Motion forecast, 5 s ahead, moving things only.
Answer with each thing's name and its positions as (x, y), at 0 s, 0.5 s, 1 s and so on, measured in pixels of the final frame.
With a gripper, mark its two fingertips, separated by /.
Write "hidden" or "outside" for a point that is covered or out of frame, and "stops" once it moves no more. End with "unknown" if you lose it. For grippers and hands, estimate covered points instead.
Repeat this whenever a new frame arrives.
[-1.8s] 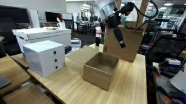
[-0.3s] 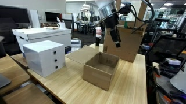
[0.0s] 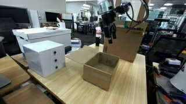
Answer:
gripper: (115, 39)/(111, 43) (110, 29)/(103, 31) (108, 16)/(99, 16) (113, 9)/(104, 8) (121, 10)/(112, 9) (128, 20)/(118, 20) (124, 29)/(119, 29) (120, 30)/(118, 30) (120, 34)/(119, 34) (120, 36)/(119, 36) (119, 30)/(118, 30)

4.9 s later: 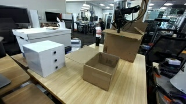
gripper: (119, 32)/(118, 33) (121, 28)/(120, 28) (126, 30)/(125, 30) (133, 32)/(133, 32) (140, 29)/(140, 29) (149, 27)/(148, 27) (156, 31)/(156, 31) (152, 37)/(152, 37) (149, 39)/(148, 39) (145, 34)/(145, 34) (143, 32)/(142, 32)

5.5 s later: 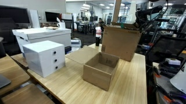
gripper: (141, 32)/(140, 32) (137, 29)/(136, 29) (134, 29)/(133, 29) (132, 28)/(132, 28) (132, 25)/(132, 25) (134, 24)/(134, 24) (136, 24)/(136, 24) (139, 26)/(138, 26) (138, 26)/(137, 26) (137, 27)/(137, 27) (137, 27)/(137, 27)

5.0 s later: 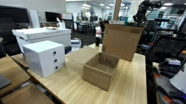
gripper: (137, 27)/(137, 27) (136, 26)/(135, 26) (137, 25)/(137, 25) (137, 23)/(137, 23) (137, 24)/(137, 24) (137, 25)/(137, 25) (138, 27)/(137, 27) (135, 30)/(135, 30) (134, 30)/(133, 30) (134, 29)/(133, 29) (136, 26)/(136, 26)

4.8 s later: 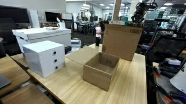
gripper: (135, 27)/(135, 27) (138, 26)/(138, 26) (141, 25)/(140, 25) (141, 25)/(141, 25) (137, 25)/(136, 25) (132, 26)/(131, 26) (129, 25)/(129, 25) (126, 24)/(126, 24) (127, 24)/(127, 24) (134, 27)/(133, 27) (143, 27)/(143, 27)

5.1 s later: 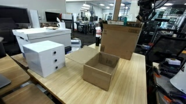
gripper: (145, 27)/(145, 27) (151, 26)/(150, 27) (150, 19)/(149, 19) (140, 19)/(139, 19) (134, 25)/(134, 25) (139, 25)/(139, 25) (147, 26)/(146, 26) (149, 29)/(148, 29) (149, 31)/(145, 32) (149, 30)/(140, 31) (147, 31)/(137, 31)

